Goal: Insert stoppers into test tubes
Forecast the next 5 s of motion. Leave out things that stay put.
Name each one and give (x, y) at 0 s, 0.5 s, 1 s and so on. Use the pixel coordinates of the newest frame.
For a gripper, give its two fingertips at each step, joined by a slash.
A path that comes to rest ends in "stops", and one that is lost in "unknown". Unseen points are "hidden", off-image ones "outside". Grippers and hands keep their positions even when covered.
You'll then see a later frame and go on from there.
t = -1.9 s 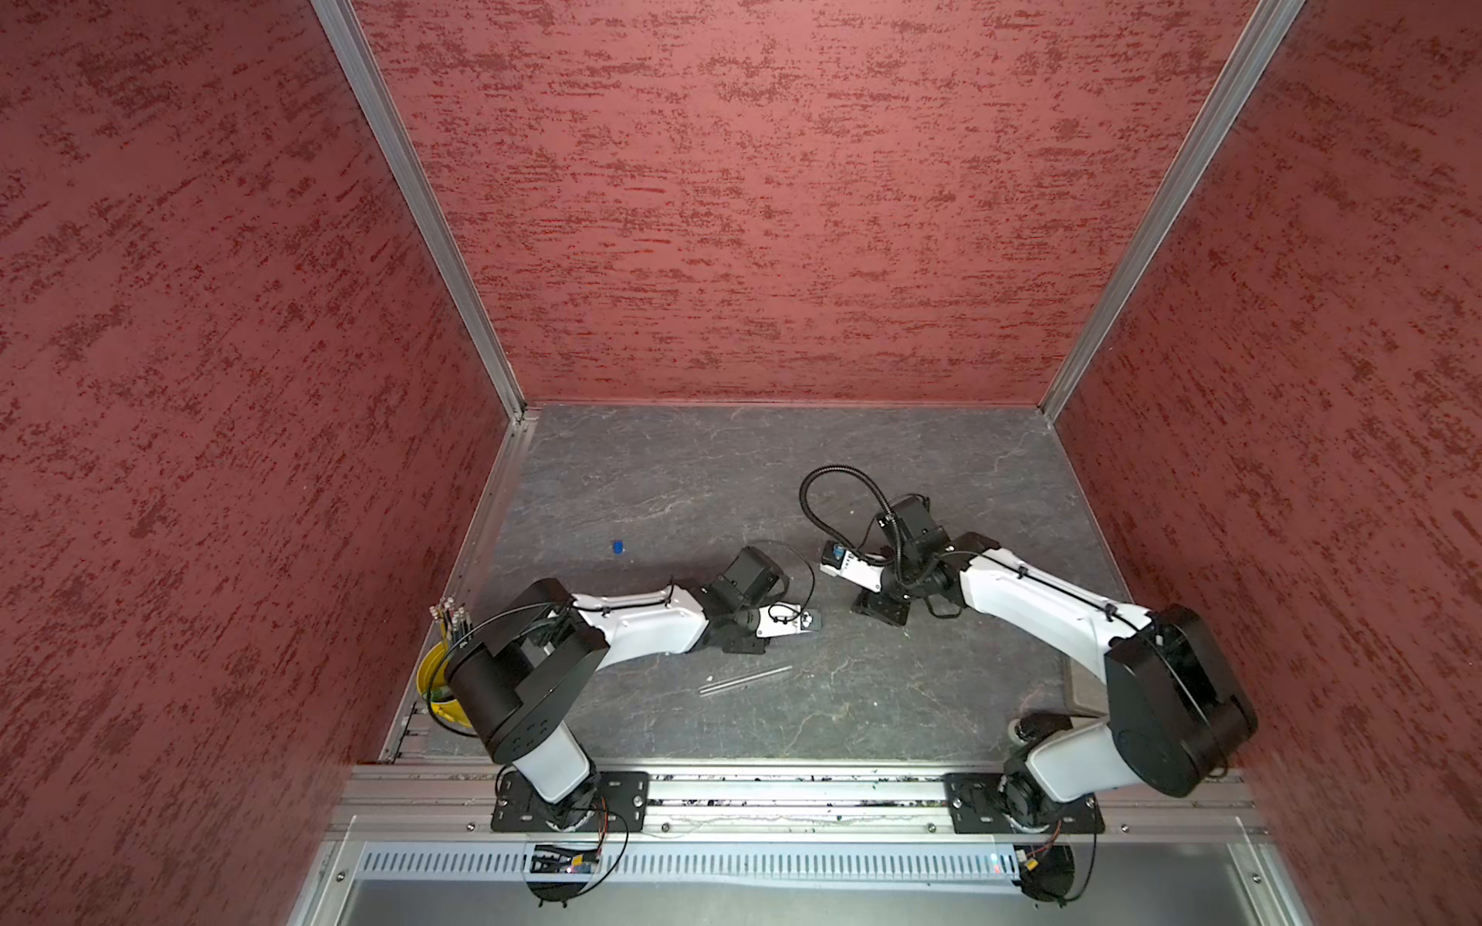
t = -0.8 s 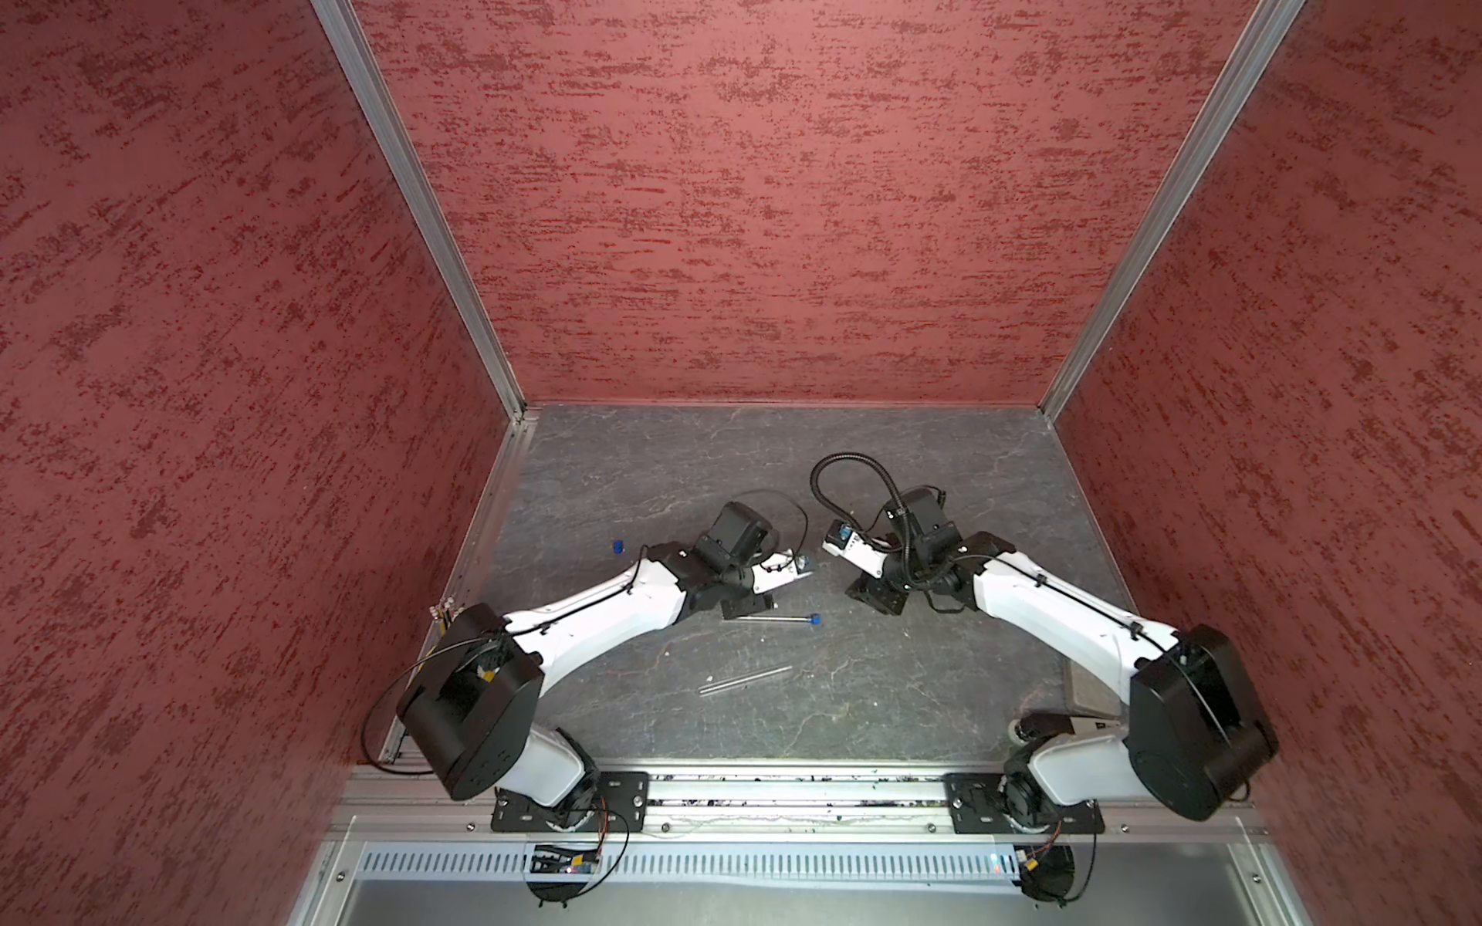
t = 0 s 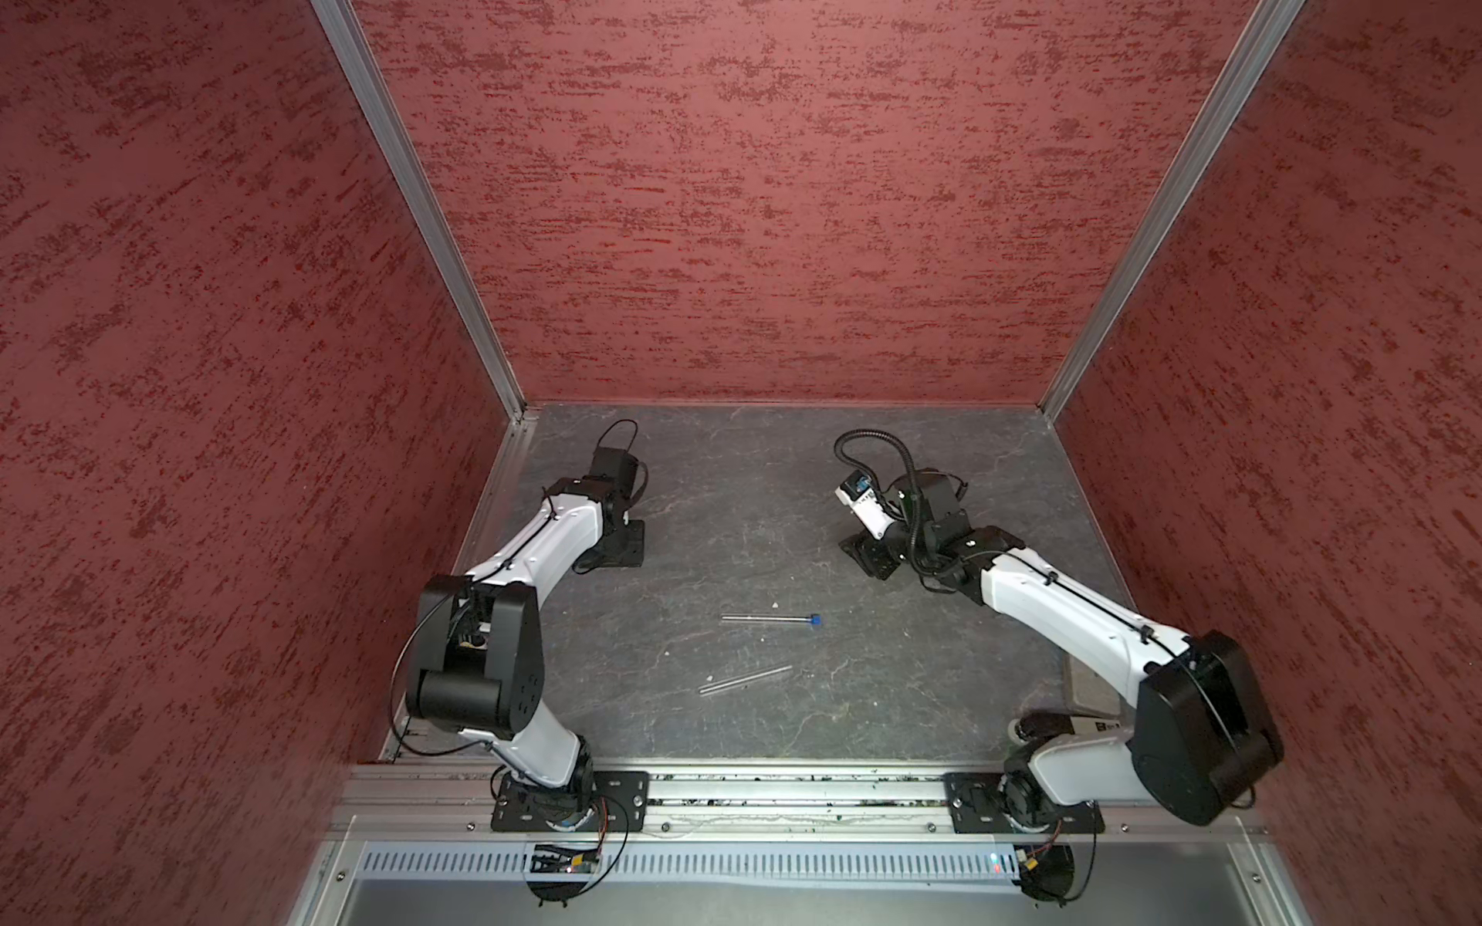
robot's left gripper: (601, 558)/(630, 558) (601, 561)/(623, 560) (609, 548)/(625, 548) (617, 547)/(627, 548) (644, 545)/(652, 547) (757, 555)/(764, 562) (774, 567)/(780, 575) (772, 570)/(779, 579) (770, 564)/(783, 582) (738, 527)/(756, 546) (690, 575)/(710, 594)
robot's right gripper: (842, 545)/(864, 523) (848, 540)/(871, 519) (853, 541)/(877, 520) (856, 541)/(879, 520) (860, 542)/(884, 521) (890, 542)/(916, 524) (895, 538)/(922, 521) (893, 539)/(920, 521) (881, 548)/(904, 527) (845, 568)/(854, 539) (805, 581)/(805, 553)

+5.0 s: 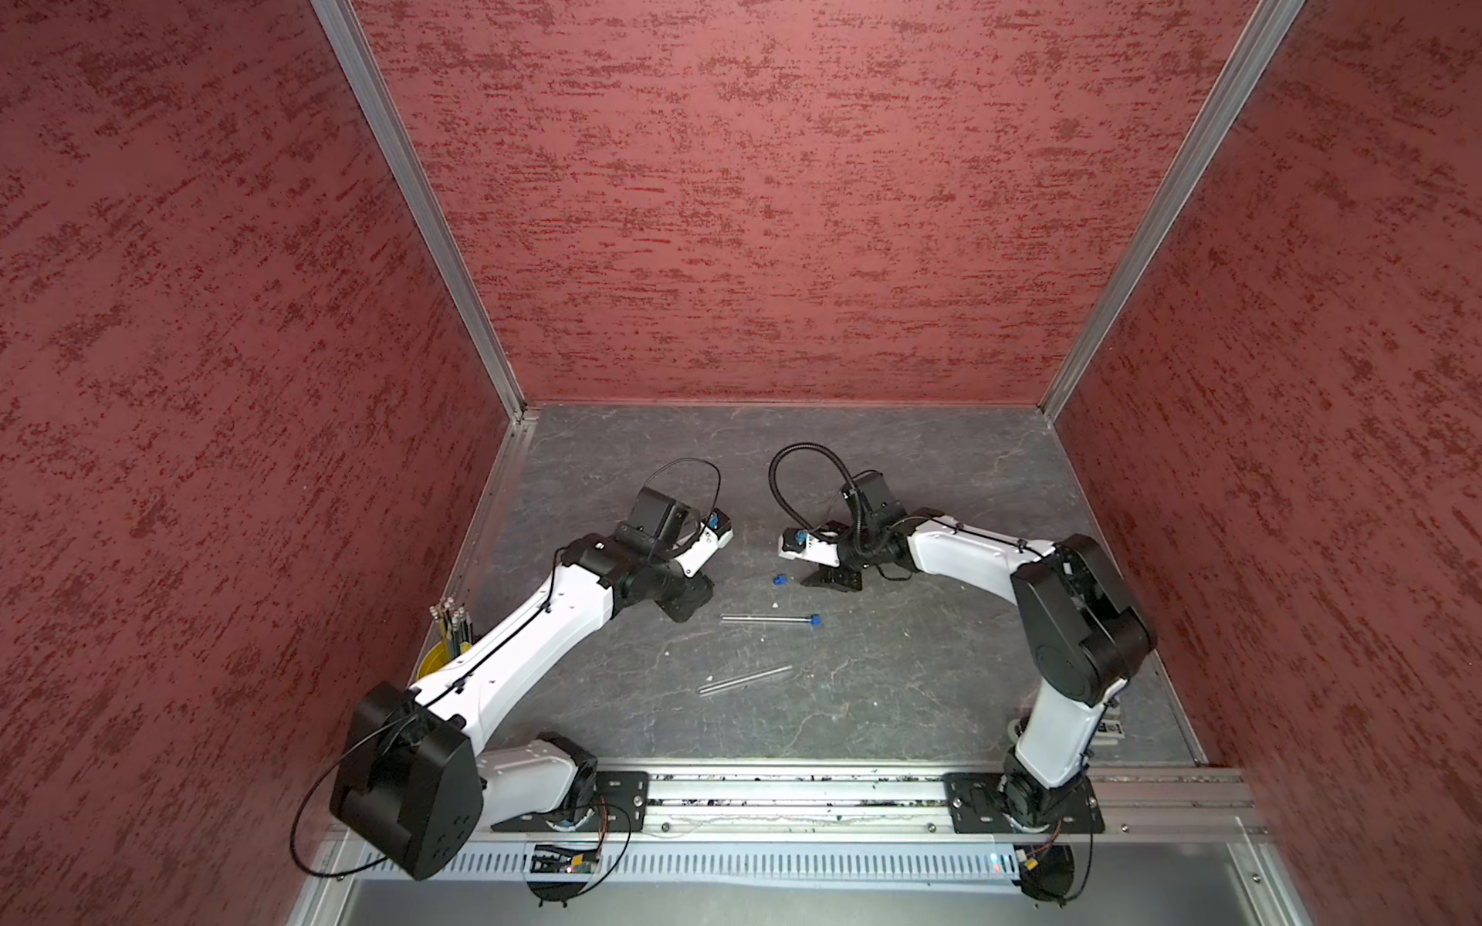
small blue stopper: (780, 579) (780, 579) (780, 579) (780, 579) (780, 579) (780, 579) (780, 579) (780, 579) (790, 578) (817, 575) (828, 575)
robot's left gripper: (689, 577)/(709, 596) (694, 578)/(713, 598) (697, 577)/(715, 598) (698, 578)/(715, 599) (696, 577)/(714, 598) (696, 577)/(714, 598) (697, 579)/(715, 600) (699, 580)/(716, 601) (707, 599)/(723, 625) (722, 638)/(733, 667) (731, 667)/(740, 696)
robot's right gripper: (805, 582)/(805, 555) (794, 584)/(792, 559) (786, 586)/(784, 564) (785, 588)/(783, 569) (781, 586)/(780, 571) (782, 586)/(780, 571) (785, 588)/(783, 574) (786, 587)/(784, 577) (790, 586)/(788, 576) (821, 582)/(821, 572) (835, 582)/(835, 572)

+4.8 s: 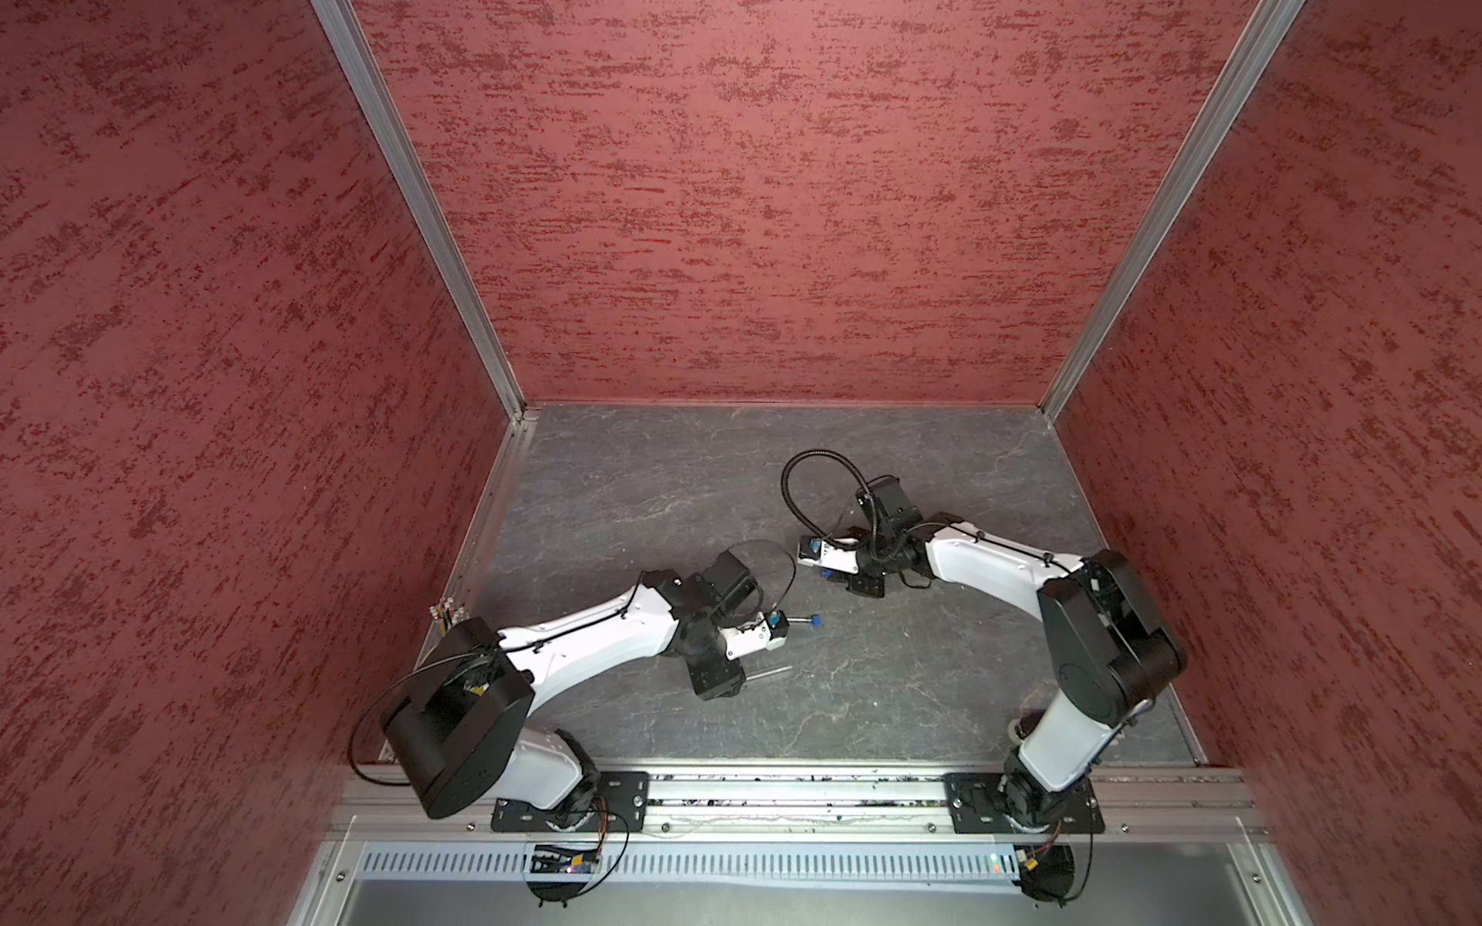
small blue stopper: (827, 574) (832, 576) (834, 576) (834, 576) (834, 576) (845, 583) (834, 595) (822, 605) (816, 610) stops
clear test tube: (746, 681) (746, 681) (746, 681) (746, 681) (746, 681) hidden (757, 653) stops
robot's left gripper: (725, 666)/(734, 694) (735, 667)/(743, 693) (737, 669)/(744, 692) (737, 676)/(742, 693) (737, 676)/(740, 685) (737, 659)/(739, 669) (735, 631)/(736, 641) (740, 626)/(742, 636) stops
robot's right gripper: (831, 579)/(831, 569) (839, 581)/(839, 571) (840, 581)/(840, 570) (840, 581)/(840, 570) (840, 582)/(841, 571) (848, 588)/(849, 577) (842, 600)/(843, 589) (822, 614)/(823, 604) (818, 619)/(819, 608) stops

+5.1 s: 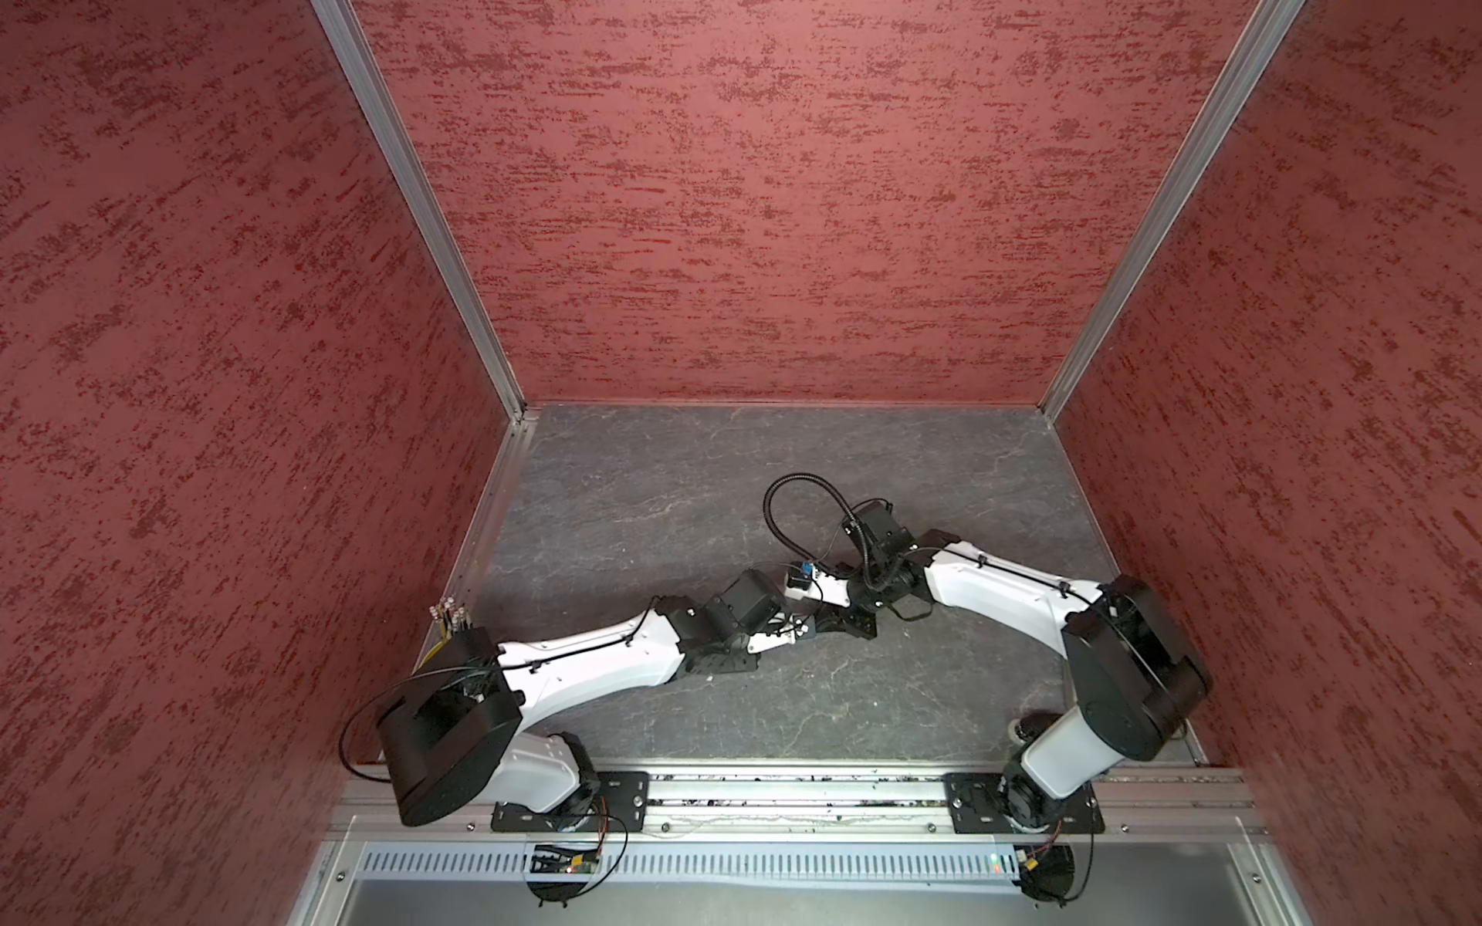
small blue stopper: (813, 616) (813, 616) (813, 616) (813, 616) (813, 616) (813, 616) (813, 616) (815, 618) (815, 621) (814, 631) (811, 650)
robot's right gripper: (813, 631)/(813, 620) (813, 631)/(813, 621) (814, 631)/(813, 621) (813, 630)/(813, 620) (814, 630)/(813, 621) (814, 631)/(814, 621) (814, 631)/(814, 622) (813, 632)/(813, 617) (816, 638)/(815, 608) (837, 619)/(839, 588) (859, 599)/(865, 568)

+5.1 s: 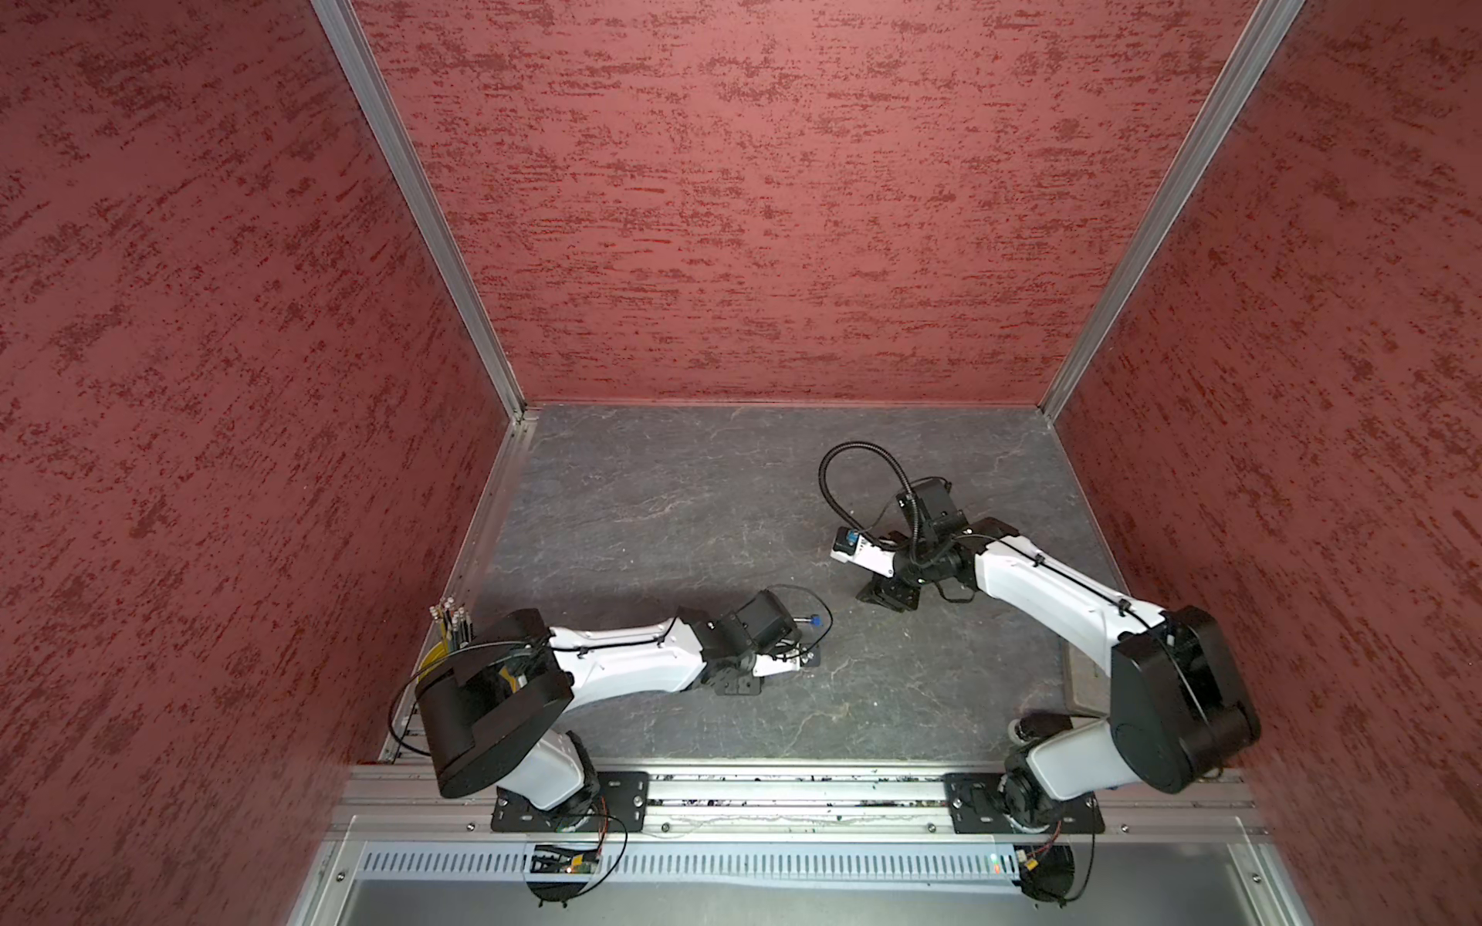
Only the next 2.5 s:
robot's left gripper: (751, 650)/(751, 660) (755, 645)/(756, 661) (758, 628)/(760, 657) (639, 513)/(694, 538) (576, 536)/(632, 532) (579, 512)/(635, 510)
robot's right gripper: (860, 599)/(866, 568) (861, 597)/(867, 567) (858, 585)/(867, 553) (907, 531)/(960, 512) (970, 526)/(1030, 534) (973, 512)/(1032, 521)

